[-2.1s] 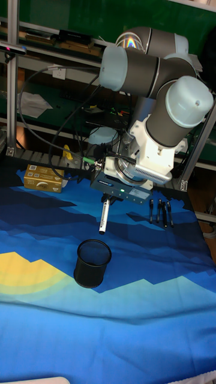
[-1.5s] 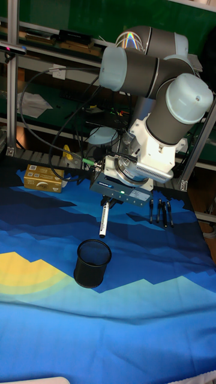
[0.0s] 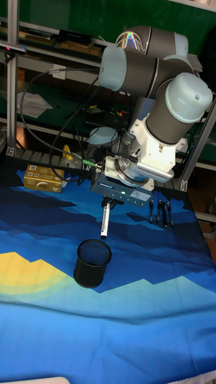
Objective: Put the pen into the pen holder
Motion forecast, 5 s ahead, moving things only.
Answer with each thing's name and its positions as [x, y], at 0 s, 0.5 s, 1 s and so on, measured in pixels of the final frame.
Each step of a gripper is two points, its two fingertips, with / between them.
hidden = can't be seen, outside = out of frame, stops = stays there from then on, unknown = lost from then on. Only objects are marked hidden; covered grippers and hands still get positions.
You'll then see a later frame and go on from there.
white marker pen with black cap: [106, 219] [108, 218] [109, 218] [111, 217] [117, 208] [113, 219] [110, 226] [107, 224] [107, 226] [108, 228] [107, 230]
robot gripper: [103, 206]/[111, 209] [104, 206]/[113, 208] [106, 205]/[114, 207] [107, 204]/[116, 207] [113, 197]/[123, 199] [109, 208]/[119, 211] [106, 215]/[115, 217] [103, 213]/[112, 216] [103, 215]/[112, 218] [104, 217]/[113, 219] [103, 218]/[112, 221]

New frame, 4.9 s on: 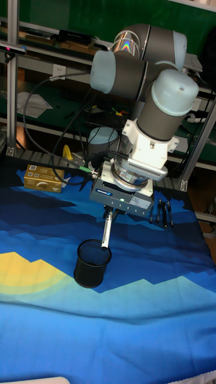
white marker pen with black cap: [108, 229] [104, 232] [99, 235] [99, 235] [99, 235] [97, 236] [89, 240] [80, 245] [72, 255] [62, 268] [62, 268]
robot gripper: [104, 218]/[113, 221] [100, 221]/[109, 223] [95, 223]/[104, 225] [95, 223]/[104, 225] [95, 224]/[104, 226] [95, 224]/[104, 226] [94, 224]/[103, 226] [94, 224]/[103, 226] [92, 229]/[105, 232] [88, 234]/[105, 237] [79, 230]/[88, 232]

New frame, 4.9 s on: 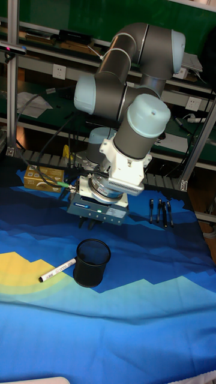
black mesh pen holder: [91, 263] [91, 263] [91, 263] [97, 266] [103, 269] [107, 270] [108, 271] [109, 272] [111, 272] [113, 273] [115, 274]
robot gripper: [80, 227]/[89, 229] [74, 238]/[81, 240] [67, 249]/[73, 250] [74, 251]/[79, 252] [81, 252]/[86, 253] [85, 254]/[90, 255] [83, 259]/[90, 261] [80, 262]/[89, 262] [77, 263]/[88, 264] [74, 264]/[89, 265] [72, 263]/[90, 265]

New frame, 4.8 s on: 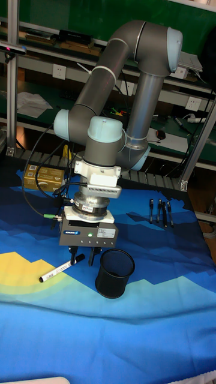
black mesh pen holder: [115, 274] [115, 274] [115, 274] [115, 274] [117, 275] [119, 276] stops
robot gripper: [72, 264]/[90, 266] [72, 262]/[90, 264] [71, 261]/[89, 262] [71, 259]/[89, 262] [74, 261]/[91, 265] [77, 262]/[93, 269] [80, 264]/[94, 271] [70, 258]/[85, 267] [65, 255]/[80, 264] [65, 253]/[81, 262] [64, 251]/[80, 260]

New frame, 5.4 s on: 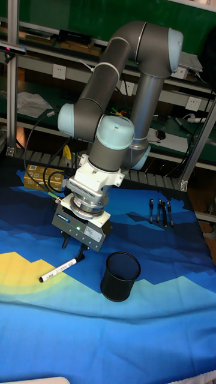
white marker pen with black cap: [62, 268] [62, 268] [62, 268] [62, 268] [61, 267] [60, 266] [61, 263] [67, 257] [82, 245] [98, 233] [107, 228]
robot gripper: [63, 248]/[78, 259] [63, 251]/[78, 261] [63, 255]/[79, 264] [63, 259]/[79, 267] [63, 259]/[77, 266] [64, 258]/[73, 263] [65, 255]/[73, 259] [71, 248]/[78, 252] [84, 236]/[92, 240] [98, 225]/[106, 228] [107, 220]/[115, 223]

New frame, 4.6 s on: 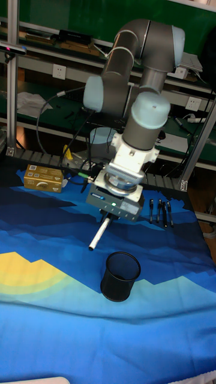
white marker pen with black cap: [101, 231] [108, 227] [115, 224] [120, 222] [118, 225] [115, 228] [114, 228] [113, 227] [111, 226] [110, 226] [117, 214]
robot gripper: [101, 223]/[109, 226] [108, 219]/[116, 222] [115, 215]/[123, 219] [121, 213]/[128, 217] [118, 217]/[126, 221] [115, 221]/[123, 224] [114, 221]/[122, 224] [112, 220]/[120, 224] [111, 219]/[118, 223] [110, 218]/[117, 223] [117, 206]/[125, 211]

